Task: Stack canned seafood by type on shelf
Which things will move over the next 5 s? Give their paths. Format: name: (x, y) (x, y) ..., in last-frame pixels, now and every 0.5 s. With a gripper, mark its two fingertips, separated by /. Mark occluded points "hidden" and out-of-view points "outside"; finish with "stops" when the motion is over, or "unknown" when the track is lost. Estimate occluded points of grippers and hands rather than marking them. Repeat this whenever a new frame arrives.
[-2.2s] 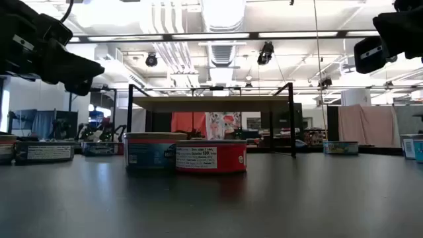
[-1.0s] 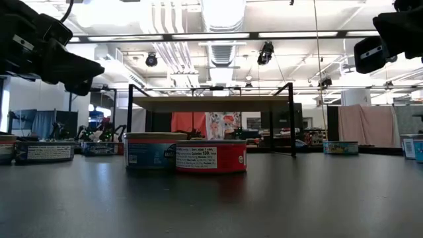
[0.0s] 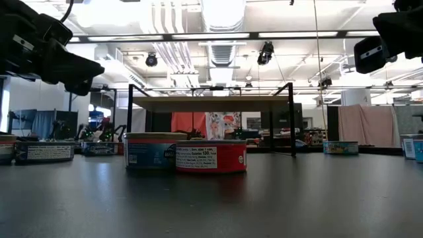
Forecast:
left gripper: (104, 70)/(101, 65) (104, 70)/(101, 65) (104, 70)/(101, 65) (113, 57)/(112, 51) (114, 33)/(112, 27) (115, 21)/(111, 20) (129, 13)/(122, 11) (145, 5)/(135, 0) (108, 46)/(116, 45) (71, 87)/(96, 90) (41, 123)/(78, 126)
right gripper: (373, 20)/(379, 15) (360, 11)/(366, 8) (348, 2)/(353, 1) (339, 4)/(342, 1) (299, 35)/(300, 30) (302, 45)/(306, 40) (304, 55)/(305, 51) (301, 67)/(297, 64) (290, 94)/(279, 89) (279, 121)/(260, 115) (265, 138)/(239, 127)

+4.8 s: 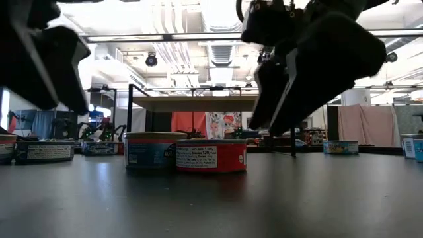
red can with barcode: (211, 156) (209, 153) (203, 149) (191, 155) (191, 156) (183, 156) (169, 157) (169, 152) (195, 152) (197, 100) (219, 61)
blue Wild Planet can: (155, 151) (155, 151) (152, 151) (145, 151) (145, 151) (143, 151) (141, 151) (141, 151) (155, 150) stops
left gripper: (52, 108)/(86, 114) (37, 137)/(73, 136) (33, 160)/(67, 154) (47, 158)/(72, 151) (74, 151)/(91, 147) (112, 152)/(119, 146) (120, 168)/(122, 158) (123, 171)/(128, 161) (145, 171)/(149, 161) (154, 114)/(140, 120) (124, 53)/(121, 65)
right gripper: (273, 135)/(251, 128) (248, 139)/(227, 128) (217, 141)/(204, 129) (208, 138)/(193, 133) (226, 153)/(212, 145) (204, 173)/(194, 157) (183, 169)/(183, 152) (175, 164)/(196, 150) (202, 163)/(214, 148) (202, 104)/(231, 98) (211, 62)/(239, 69)

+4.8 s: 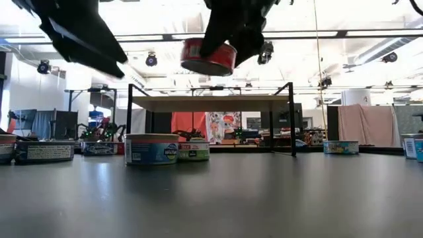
red can with barcode: (209, 57) (240, 69) (245, 82) (250, 88) (244, 87) (235, 88) (224, 92) (221, 93) (220, 92) (217, 89) (210, 87)
left gripper: (126, 61)/(123, 77) (120, 37)/(116, 40) (110, 27)/(106, 30) (101, 19)/(97, 22) (110, 3)/(104, 4) outside (161, 7)/(156, 0) (180, 13)/(174, 17) (190, 20)/(184, 32) (180, 24)/(175, 39) (179, 32)/(174, 50)
right gripper: (204, 56)/(233, 67) (225, 74)/(252, 73) (231, 86)/(258, 85) (236, 93)/(263, 91) (234, 91)/(258, 89) (230, 91)/(250, 86) (220, 95)/(237, 92) (219, 95)/(234, 93) (219, 95)/(233, 92) (215, 93)/(231, 92) (208, 90)/(224, 91)

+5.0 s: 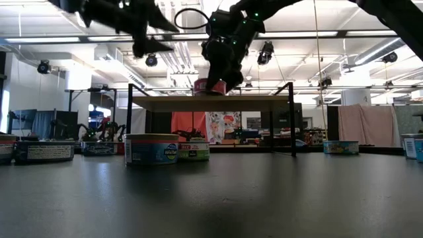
red can with barcode: (210, 87) (200, 83) (200, 83) (204, 89) (204, 92) (205, 92) (210, 93) (223, 94) (235, 96) (238, 96) (241, 96)
left gripper: (179, 32)/(174, 50) (193, 59)/(184, 70) (201, 71)/(188, 81) (202, 83)/(190, 88) (202, 87)/(191, 93) (194, 54)/(182, 62) (187, 31)/(175, 42) (181, 23)/(170, 35) (174, 15)/(164, 28) (171, 13)/(161, 27) (169, 11)/(159, 26)
right gripper: (208, 90)/(224, 91) (200, 85)/(215, 87) (199, 85)/(215, 87) (204, 92)/(219, 89) (220, 95)/(229, 95) (214, 80)/(222, 81) (214, 75)/(221, 75) (225, 82)/(230, 81) (235, 89)/(238, 87) (227, 93)/(230, 92) (233, 95)/(237, 94)

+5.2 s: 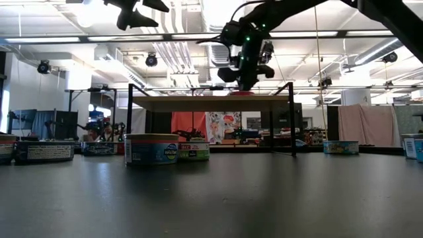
red can with barcode: (242, 97) (242, 97) (249, 96) (252, 96) (256, 96) stops
left gripper: (169, 11)/(159, 25) (170, 11)/(159, 25) (171, 10)/(160, 24) (170, 11)/(160, 26) (167, 14)/(157, 28) (161, 17)/(151, 31) (155, 20)/(145, 33) (147, 12)/(137, 20) (137, 2)/(127, 3) (119, 2)/(112, 21) (110, 28)/(102, 40)
right gripper: (241, 95)/(245, 95) (234, 95)/(239, 95) (242, 92)/(246, 91) (236, 91)/(240, 91) (243, 94)/(247, 94) (250, 94)/(254, 94) (256, 94)/(260, 94) (256, 67)/(259, 67) (253, 33)/(256, 33) (255, 3)/(259, 4) outside

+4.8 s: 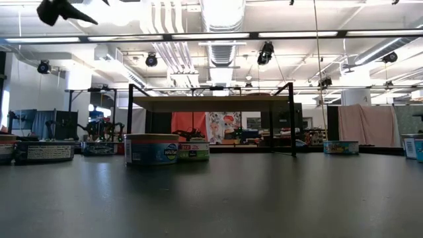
dark blue can with fish picture: (100, 149) (100, 149) (100, 149) (100, 149) (94, 149) (74, 149) (61, 149) (61, 149) (61, 149) hidden hidden
red can: (117, 148) (117, 148) (117, 148) (117, 148) (117, 148) (117, 148) (117, 148) (107, 148) (87, 148) (69, 149) (68, 149)
left gripper: (110, 6)/(98, 24) (110, 61)/(108, 63) (118, 95)/(115, 97) (125, 124)/(122, 125) (115, 137)/(110, 138) (94, 144)/(90, 144) (100, 138)/(95, 138) (108, 138)/(101, 138) (87, 144)/(80, 144) (68, 140)/(63, 140) (86, 124)/(83, 124)
right gripper: outside (295, 2)/(304, 8) (298, 6)/(308, 13) (300, 10)/(310, 18) (301, 10)/(310, 18) (301, 10)/(310, 19) (299, 12)/(308, 20) (296, 13)/(306, 21) (293, 13)/(304, 21) (288, 11)/(299, 20) (289, 10)/(299, 20)

